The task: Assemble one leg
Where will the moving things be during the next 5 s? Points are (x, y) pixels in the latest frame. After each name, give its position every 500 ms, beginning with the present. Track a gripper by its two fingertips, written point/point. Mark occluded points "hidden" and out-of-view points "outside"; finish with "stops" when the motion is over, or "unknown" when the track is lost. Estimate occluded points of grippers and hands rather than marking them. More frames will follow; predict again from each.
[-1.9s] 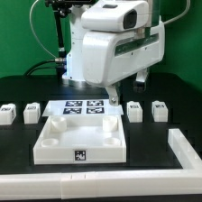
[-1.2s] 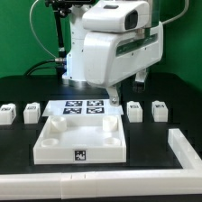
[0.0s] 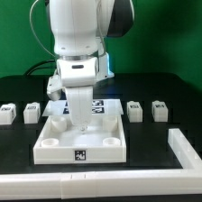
white square tabletop: (81, 139) (82, 140) (84, 141) (103, 145) (134, 152) stops
robot gripper: (83, 133)/(83, 115) (81, 124)/(81, 121) (81, 124)/(81, 120) (97, 128)/(96, 124) (123, 136)/(122, 131) (124, 139)/(122, 130) (125, 147)/(120, 125) (125, 142)/(121, 121) (126, 120)/(128, 104) (138, 112)/(158, 100) (148, 105)/(182, 98)

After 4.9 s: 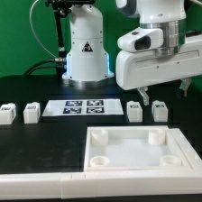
white table leg with tags: (160, 111) (160, 111) (160, 111) (160, 111) (162, 111) (163, 105) (161, 90) (164, 86) (168, 73) (166, 71) (162, 82)
robot gripper: (147, 105)/(182, 97) (150, 104)/(184, 100) (150, 110)/(183, 107) (150, 113)/(182, 111) (154, 113)/(175, 111) (156, 106)/(170, 105) (154, 91)/(169, 90) (156, 89)/(174, 86) (157, 71)/(177, 67) (154, 65)/(178, 60) (147, 72)/(175, 66)

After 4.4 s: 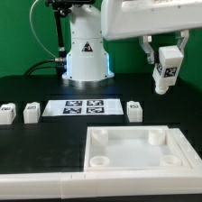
white table leg with tags: (167, 69) (163, 80) (159, 89) (176, 121) (175, 130) (175, 136) (175, 139) stops
robot gripper: (156, 63)/(179, 59) (147, 70)/(175, 65) (144, 79)/(172, 74) (162, 113)/(187, 106) (161, 122)/(185, 115) (161, 128)/(186, 120) (157, 130)/(190, 121) (151, 130)/(194, 120) (153, 130)/(197, 119) (154, 134)/(200, 119) (152, 140)/(200, 126)

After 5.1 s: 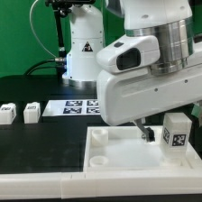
white table leg with tags: (175, 140) (172, 140) (172, 140) (177, 137) (166, 138) (164, 140) (164, 140) (169, 140) (169, 140) (174, 140) (174, 140)
robot gripper: (151, 141)/(200, 127) (155, 138)/(191, 133) (162, 134)/(184, 138) (172, 130)/(189, 142) (155, 128)/(194, 141) (148, 133)/(199, 135) (146, 137)/(198, 133) (157, 135)/(182, 137) (161, 133)/(182, 141) (171, 133)/(182, 146) (161, 130)/(196, 145)

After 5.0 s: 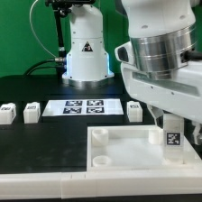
robot gripper: (161, 130)/(196, 145) (152, 133)/(200, 137) (158, 134)/(193, 140) (163, 134)/(185, 144) (165, 133)/(181, 145) (151, 136)/(200, 138) (150, 142)/(199, 136) (160, 140)/(185, 141) (165, 137)/(184, 145) (166, 134)/(186, 150) (153, 137)/(196, 146)

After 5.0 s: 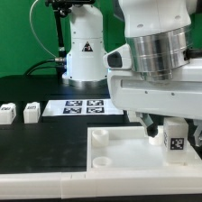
robot gripper: (153, 137)/(196, 146) (152, 140)/(200, 136) (161, 137)/(191, 139) (169, 134)/(184, 144) (168, 131)/(191, 148) (158, 135)/(200, 144) (154, 140)/(200, 134) (160, 138)/(191, 137) (165, 135)/(182, 140) (169, 131)/(174, 142) (172, 129)/(169, 144)

